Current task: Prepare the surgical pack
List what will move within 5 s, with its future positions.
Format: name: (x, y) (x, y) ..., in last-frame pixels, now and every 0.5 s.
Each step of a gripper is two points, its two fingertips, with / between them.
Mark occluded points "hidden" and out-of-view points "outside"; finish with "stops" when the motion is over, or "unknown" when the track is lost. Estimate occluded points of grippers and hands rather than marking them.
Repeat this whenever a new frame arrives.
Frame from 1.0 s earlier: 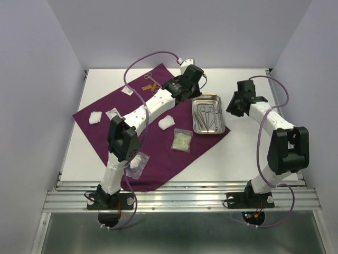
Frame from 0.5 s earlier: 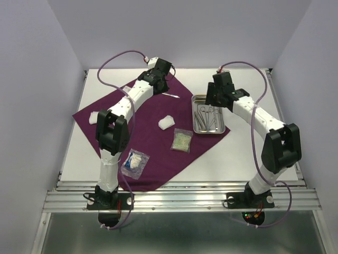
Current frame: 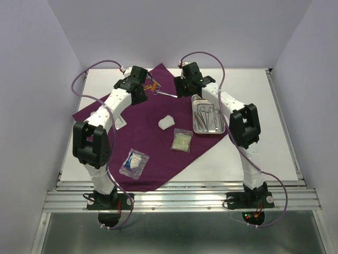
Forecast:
long steel scissors: (164, 93) (164, 95) (163, 96) (163, 98) (162, 99) (162, 100) (162, 100) (164, 99) stops
left gripper: (135, 105)/(147, 100) (139, 104)/(152, 99) (144, 102)/(156, 98) (148, 101)/(161, 97) (153, 100)/(166, 96) (157, 100)/(168, 97) (160, 102)/(165, 101) (163, 100)/(166, 99) (165, 96)/(168, 96) (158, 96)/(174, 92) (150, 103)/(166, 99)
right gripper: (177, 97)/(187, 96) (181, 100)/(191, 100) (185, 103)/(195, 103) (188, 106)/(199, 106) (192, 110)/(203, 110) (195, 112)/(206, 112) (197, 114)/(208, 114) (199, 115)/(209, 115) stops

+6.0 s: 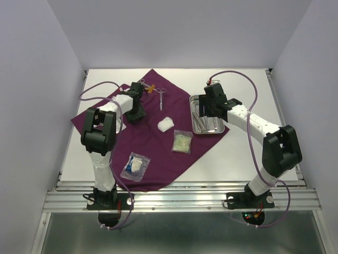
long steel scissors: (161, 98) (161, 98) (161, 98) (161, 99) (160, 99) (161, 92) (177, 98) (199, 110) (206, 119) stops
left gripper: (131, 122)/(145, 116) (136, 87)/(149, 81) (153, 101)/(167, 98) (155, 104)/(165, 104) (157, 105)/(162, 105) (159, 95)/(163, 95) (176, 101)/(179, 101) (198, 113)/(201, 113) (203, 122)/(207, 122) (201, 124)/(209, 123) (188, 109)/(198, 107)
right gripper: (200, 116)/(210, 117) (200, 117)/(210, 117) (200, 117)/(210, 117) (200, 117)/(210, 117) (200, 117)/(210, 117) (200, 117)/(210, 117) (204, 115)/(214, 115) (218, 109)/(227, 112) stops

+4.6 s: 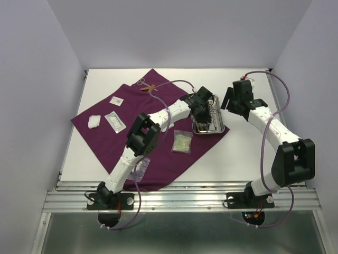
left gripper: (200, 124)/(209, 123) (183, 104)/(194, 101) (167, 87)/(180, 83) (157, 89)/(168, 85) (159, 93)/(167, 89) (158, 92)/(166, 88) (155, 88)/(164, 84) (150, 84)/(160, 79) (141, 82)/(152, 76) (136, 83)/(146, 75) (139, 88)/(148, 81)

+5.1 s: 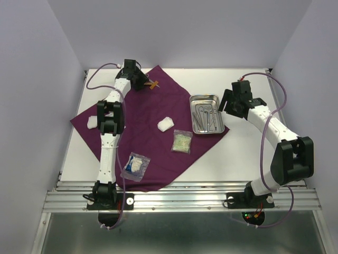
tan bandage strip: (147, 84) (148, 84) (148, 85) (148, 86) (150, 85) (164, 82) (183, 88) (201, 93) (201, 98) (196, 104) (195, 105)
left gripper: (139, 89)/(148, 82) (141, 89)/(147, 84) (143, 88)/(146, 85) (142, 88)/(145, 85) (144, 86)/(147, 83) (158, 83)/(161, 80) (177, 88)/(179, 85) (195, 92)/(198, 90) (196, 95)/(200, 91) (192, 97)/(198, 92) (187, 97)/(193, 92)
right gripper: (219, 111)/(228, 114) (219, 111)/(228, 114) (220, 111)/(229, 114) (220, 111)/(229, 114) (220, 111)/(229, 114) (220, 112)/(229, 116) (223, 113)/(232, 117) (225, 113)/(234, 118) stops

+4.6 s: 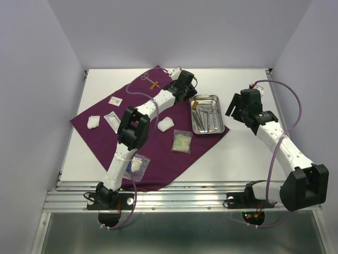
left gripper: (191, 98)/(197, 93) (185, 96)/(192, 92) (180, 95)/(186, 91) (175, 93)/(181, 90) (170, 92)/(175, 89) (164, 90)/(170, 88) (159, 88)/(165, 87) (154, 87)/(159, 86) (152, 83)/(159, 82) (151, 84)/(160, 84) (152, 90)/(160, 89)

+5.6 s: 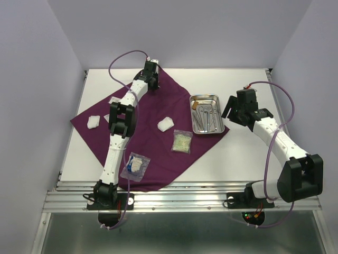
tan bandage strip: hidden hidden hidden (196, 88) (200, 98) stops
left gripper: (155, 89)/(157, 89) (157, 86)/(159, 85) (159, 79)/(161, 78) (190, 91)/(192, 89) (196, 100)/(198, 99) (189, 98)/(192, 97) (182, 96)/(186, 94) (175, 94)/(179, 91) (167, 92)/(173, 88) (160, 89)/(166, 85) (153, 87)/(160, 82)

